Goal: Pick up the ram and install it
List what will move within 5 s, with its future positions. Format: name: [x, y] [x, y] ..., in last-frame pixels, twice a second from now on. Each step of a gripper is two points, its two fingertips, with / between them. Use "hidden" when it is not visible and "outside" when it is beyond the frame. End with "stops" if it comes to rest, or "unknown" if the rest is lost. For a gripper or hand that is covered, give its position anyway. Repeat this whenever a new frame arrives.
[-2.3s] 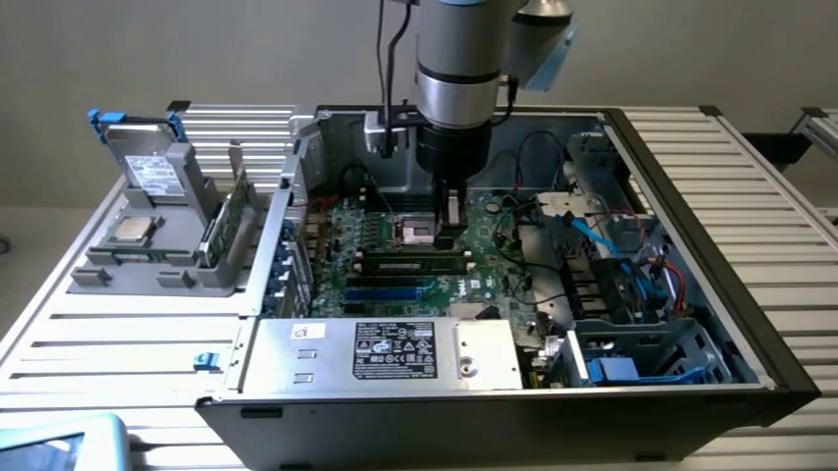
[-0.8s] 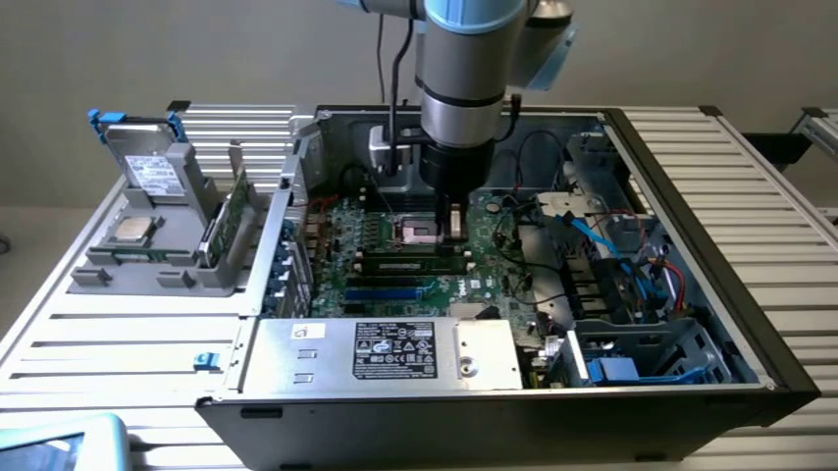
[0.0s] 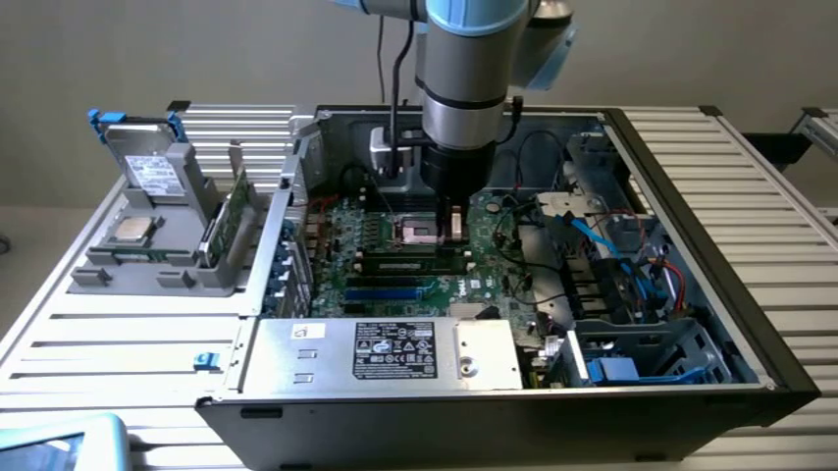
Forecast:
gripper: [444, 253]/[444, 254] [444, 254]/[444, 255] [444, 256]/[444, 256] [444, 257]/[444, 257] [437, 251]/[437, 251] [419, 250]/[419, 251] [408, 252]/[408, 252] [403, 254]/[403, 254] [403, 257]/[403, 257] [403, 254]/[403, 254] [407, 244]/[407, 244]

